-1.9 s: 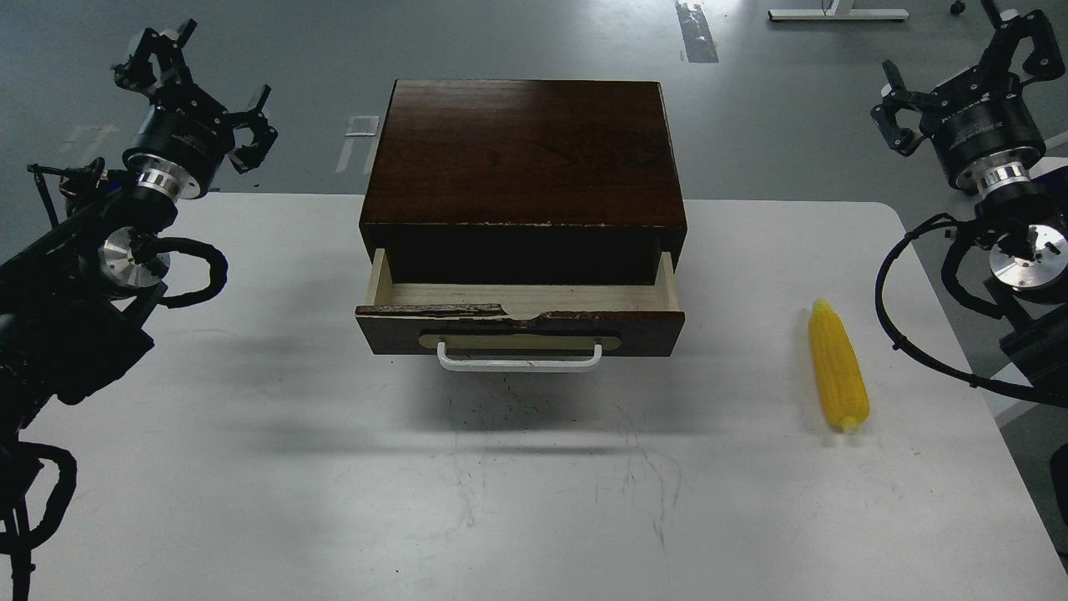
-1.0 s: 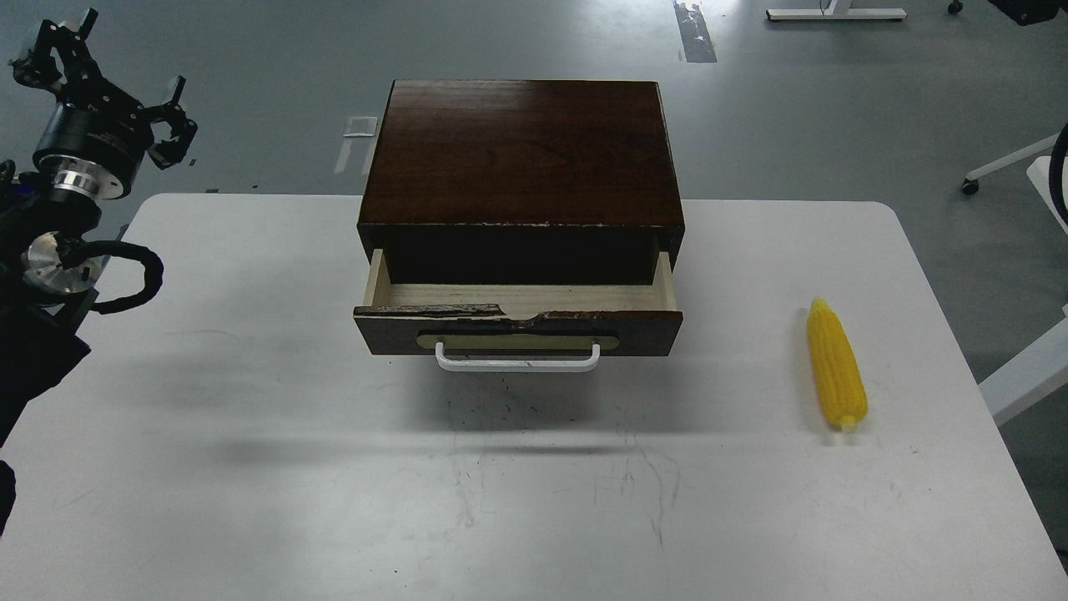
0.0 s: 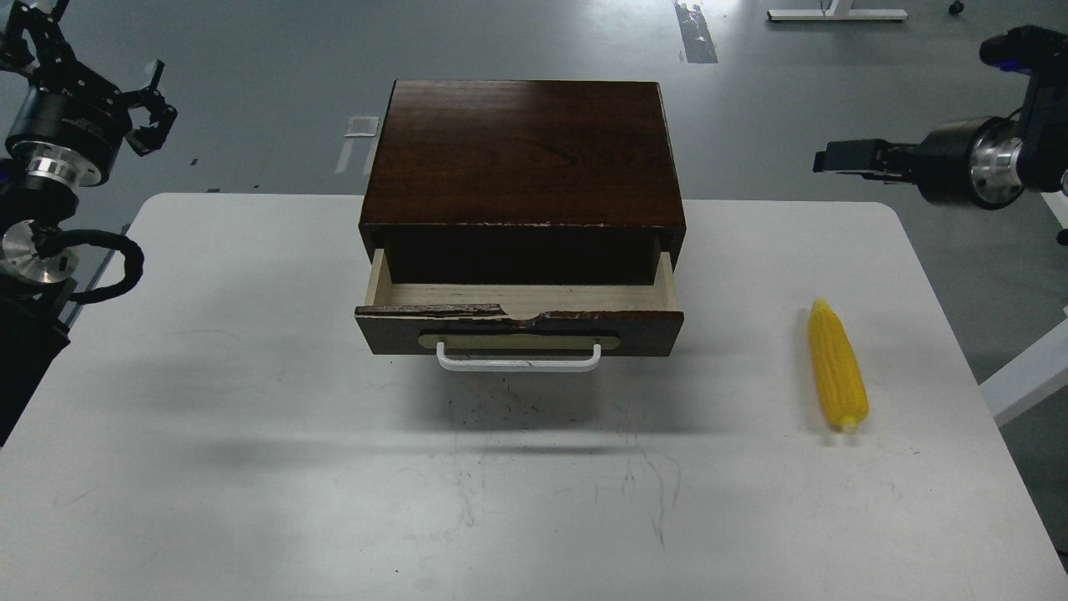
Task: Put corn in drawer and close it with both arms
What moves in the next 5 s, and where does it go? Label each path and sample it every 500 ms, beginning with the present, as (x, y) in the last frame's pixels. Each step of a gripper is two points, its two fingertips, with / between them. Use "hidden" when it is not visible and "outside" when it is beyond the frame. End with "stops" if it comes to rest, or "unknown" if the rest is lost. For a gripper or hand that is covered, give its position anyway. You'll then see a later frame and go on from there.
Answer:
yellow corn cob: (838, 366) (831, 369) (824, 372) (821, 374) (729, 268) (636, 162) (569, 182) (536, 252) (537, 286) (539, 299) (539, 300)
robot's left gripper: outside/(148, 57) outside/(138, 55) outside/(127, 62) outside/(112, 61) outside/(102, 57) outside/(84, 53) outside/(63, 51) outside/(57, 66) outside/(48, 71) outside/(47, 77) outside/(121, 16)
robot's right gripper: (825, 177)/(890, 191) (803, 314)/(858, 327) (805, 331)/(852, 342) (810, 345)/(824, 349) (801, 135)/(808, 136) (618, 53)/(624, 49) (529, 188)/(532, 179) (517, 263)/(521, 231) (522, 278)/(530, 224) (511, 87)/(566, 41) outside

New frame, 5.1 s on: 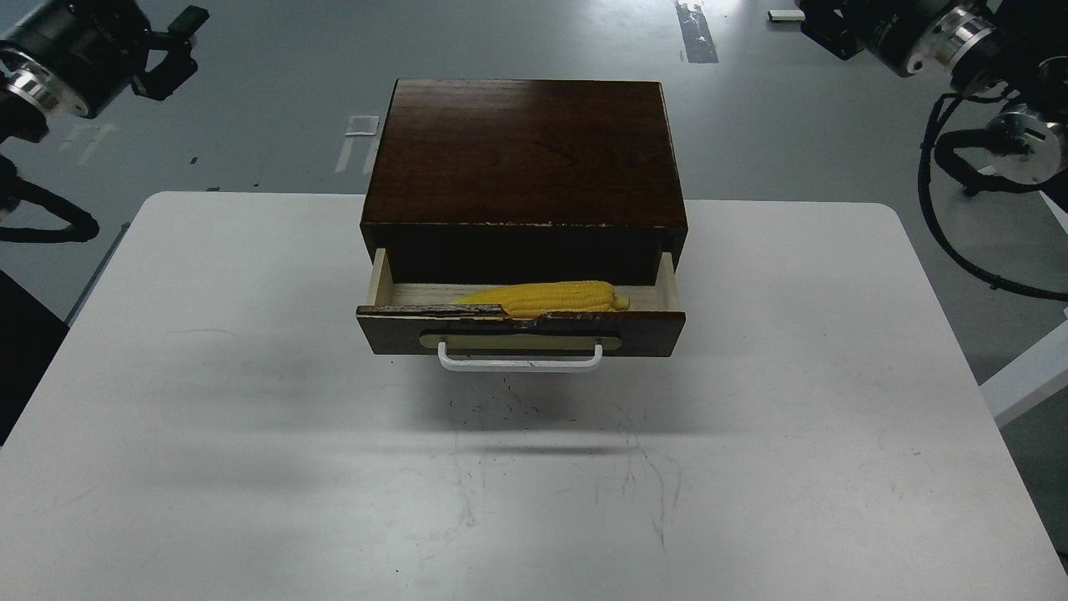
yellow corn cob: (539, 300) (539, 300) (539, 300) (539, 300) (539, 300) (539, 300) (541, 299) (538, 293) (536, 285) (534, 275) (534, 262)
wooden drawer with white handle: (519, 307) (519, 307) (519, 307) (519, 307) (519, 307) (519, 307) (521, 306) (519, 300) (518, 294) (517, 284) (517, 269)
robot's left gripper: outside/(179, 5) (447, 18)/(439, 60) (498, 202)/(498, 202) (518, 355)/(518, 355) (463, 403)/(463, 403) (458, 407)/(458, 407) (450, 380)/(450, 380) (459, 373)/(459, 373) (464, 360)/(464, 360) (463, 345)/(463, 345) (465, 322)/(465, 322)
robot's right gripper: outside outside outside/(980, 24) (1028, 41)/(937, 100) (1050, 62)/(959, 118) stops

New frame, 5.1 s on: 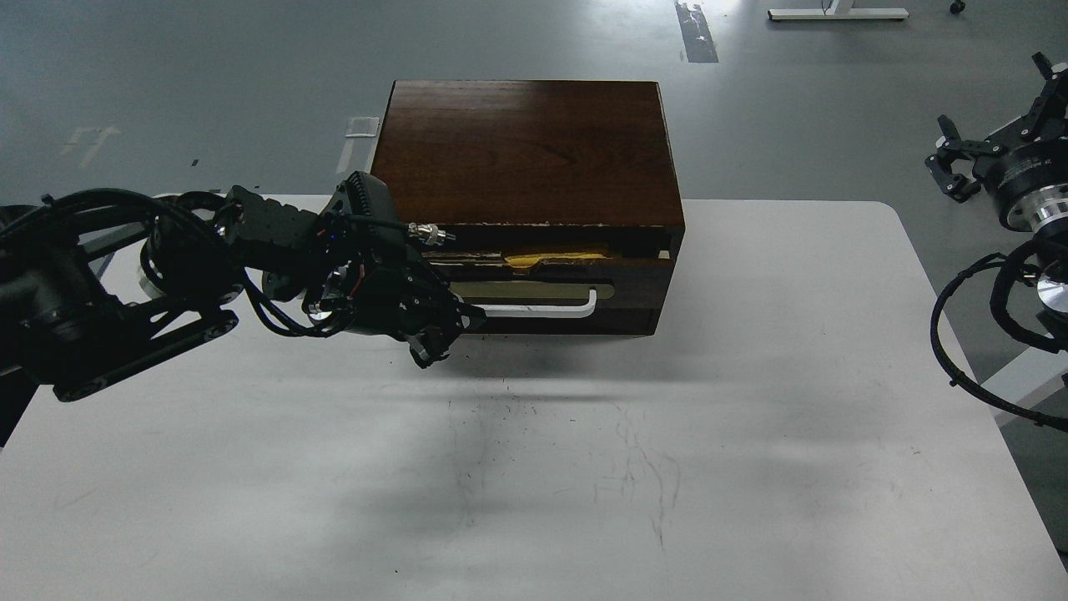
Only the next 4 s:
robot's left gripper: (466, 319)/(466, 319) (468, 310)/(468, 310) (467, 298)/(467, 298) (476, 296)/(476, 296) (481, 286)/(481, 286) (491, 276)/(491, 276) (484, 10)/(458, 38) outside outside/(104, 65)
robot's right gripper: (1046, 64)/(956, 120) (1047, 65)/(957, 120) (1049, 65)/(959, 120) (1051, 62)/(960, 117) (1053, 61)/(961, 117) (1054, 61)/(962, 116) (1064, 51)/(970, 107) outside/(971, 81) (1026, 13)/(928, 67)

